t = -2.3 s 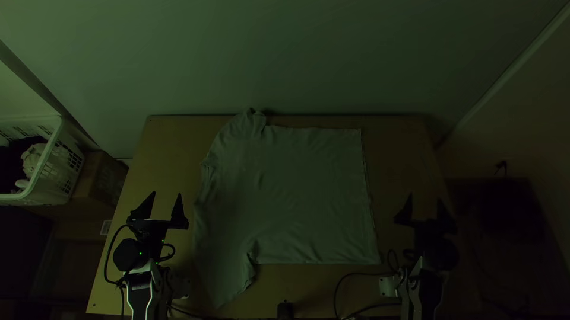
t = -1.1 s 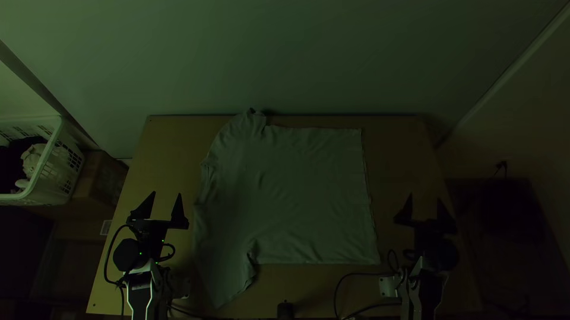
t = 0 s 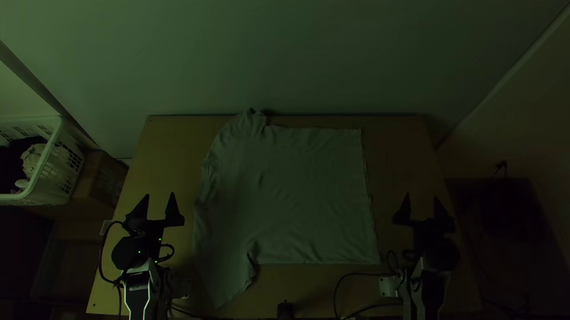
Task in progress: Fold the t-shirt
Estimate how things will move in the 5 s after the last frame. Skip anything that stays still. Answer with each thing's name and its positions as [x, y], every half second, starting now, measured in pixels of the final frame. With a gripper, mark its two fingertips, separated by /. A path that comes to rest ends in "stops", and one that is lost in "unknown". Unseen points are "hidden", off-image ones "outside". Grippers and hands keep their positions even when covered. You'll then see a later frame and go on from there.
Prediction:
robot's left gripper: [148, 194]/[176, 192] [126, 162]/[158, 160] [117, 125]/[150, 123] [146, 97]/[176, 97] [178, 95]/[203, 95] [201, 105]/[223, 104] [213, 117]/[233, 117] [216, 125]/[236, 126] [218, 126]/[237, 128] [203, 123]/[223, 123] [202, 123]/[222, 123]
robot's right gripper: [406, 191]/[435, 196] [425, 165]/[460, 170] [428, 121]/[462, 125] [407, 93]/[439, 93] [392, 93]/[419, 95] [375, 100]/[399, 102] [371, 106]/[394, 109] [370, 109]/[393, 112] [362, 119]/[383, 123] [352, 124]/[372, 128] [342, 124]/[361, 127]

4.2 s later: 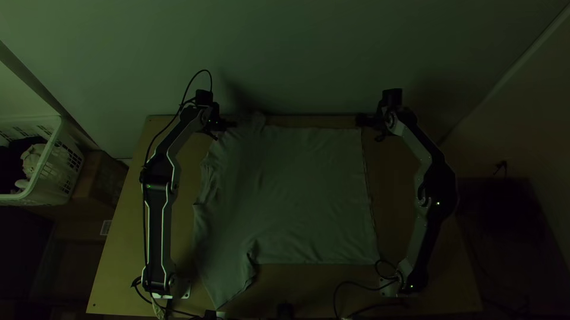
grey t-shirt: [278, 199] [276, 198] [274, 197] [274, 197] [274, 197] [275, 198] [275, 203] [276, 209] [276, 213] stops
robot's left gripper: [213, 126]/[233, 127] [202, 123]/[222, 123] [202, 123]/[222, 123] [202, 129]/[222, 129] [200, 120]/[221, 119] [210, 127]/[210, 127] [197, 135]/[215, 135] [199, 153]/[203, 153] [192, 175]/[214, 175] [186, 178]/[209, 177] [183, 205]/[207, 208]
robot's right gripper: [358, 121]/[378, 125] [348, 124]/[368, 129] [339, 124]/[359, 127] [340, 124]/[359, 128] [342, 120]/[362, 123] [346, 121]/[368, 124] [351, 130]/[373, 132] [352, 141]/[375, 142] [352, 158]/[375, 159] [363, 157]/[387, 159] [373, 150]/[399, 155]

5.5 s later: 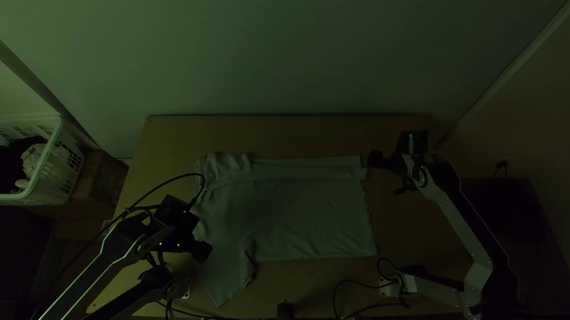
grey t-shirt: [276, 214] [276, 214] [276, 214] [276, 214] [276, 214] [277, 213] [278, 212] [278, 212] [278, 211] [277, 207] [275, 199]
robot's left gripper: [191, 237]/[212, 250] [192, 249]/[211, 266] [195, 257]/[210, 278] [193, 262]/[207, 284] [190, 262]/[204, 284] [202, 254]/[217, 275] [203, 245]/[218, 265] [200, 242]/[216, 261] [200, 241]/[216, 260] [196, 235]/[214, 252] [193, 222]/[211, 239]
robot's right gripper: [371, 155]/[397, 160] [372, 158]/[398, 163] [373, 159]/[398, 164] [372, 160]/[397, 166] [376, 160]/[401, 165] [368, 179]/[393, 181] [363, 214]/[387, 211] [363, 247]/[386, 238] [362, 254]/[383, 243] [358, 248]/[380, 236] [357, 221]/[379, 211]

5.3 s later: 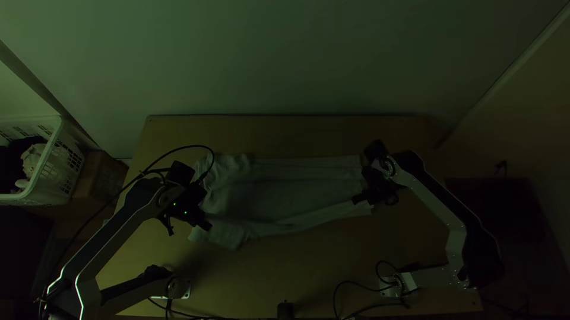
grey t-shirt: [274, 195] [276, 187] [276, 183] [276, 181] [276, 180] [276, 180] [276, 180] [276, 180] [277, 180] [280, 180] [271, 178]
robot's left gripper: [201, 219]/[201, 219] [197, 197]/[197, 197] [199, 185]/[199, 185] [191, 172]/[207, 176] [194, 163]/[212, 165] [185, 163]/[198, 158] [186, 182]/[197, 176] [190, 189]/[200, 183] [202, 187]/[213, 182] [217, 180]/[234, 181] [207, 179]/[225, 177]
robot's right gripper: [357, 207]/[380, 198] [353, 192]/[375, 184] [350, 175]/[372, 168] [348, 166]/[370, 161] [353, 161]/[375, 157] [367, 133]/[391, 135] [376, 128]/[401, 132] [378, 138]/[403, 142] [381, 145]/[407, 149] stops

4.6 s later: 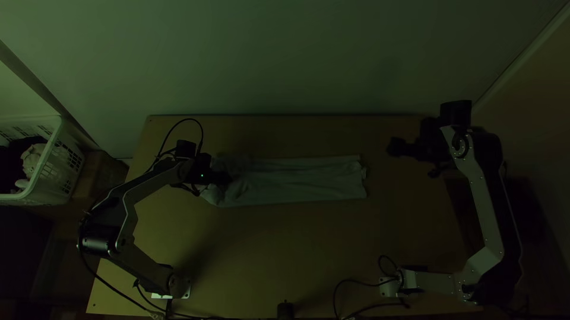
grey t-shirt: [281, 180] [268, 178] [227, 178] [233, 172] [244, 170] [258, 176] [264, 178] stops
robot's left gripper: [218, 181]/[235, 182] [198, 175]/[217, 172] [155, 174]/[176, 170] [168, 147]/[192, 148] [208, 146]/[231, 152] [244, 159]/[265, 169] [274, 165]/[294, 177] [295, 178]/[314, 188] [277, 147]/[299, 156] [211, 110]/[237, 115] [127, 117]/[160, 117]
robot's right gripper: [384, 148]/[410, 152] [381, 146]/[407, 150] [381, 150]/[405, 154] [384, 150]/[408, 154] [397, 152]/[422, 157] [404, 160]/[429, 167] [404, 169]/[430, 176] [408, 171]/[433, 179] [413, 158]/[439, 165] [438, 118]/[470, 123] [463, 108]/[503, 113]

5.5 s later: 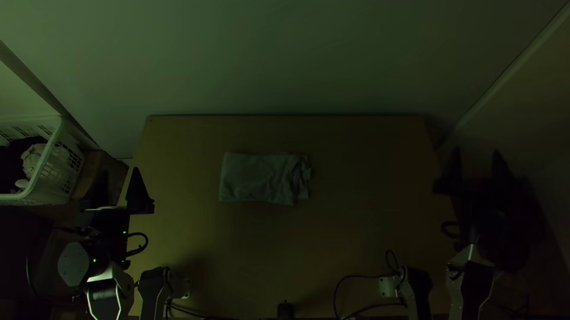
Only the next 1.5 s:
robot's left gripper: [107, 164]/[141, 161] [116, 181]/[149, 178] [131, 187]/[162, 184] [142, 197]/[169, 192]
robot's right gripper: [455, 143]/[497, 147] [438, 166]/[478, 169] [421, 182]/[456, 185] [412, 192]/[441, 199]

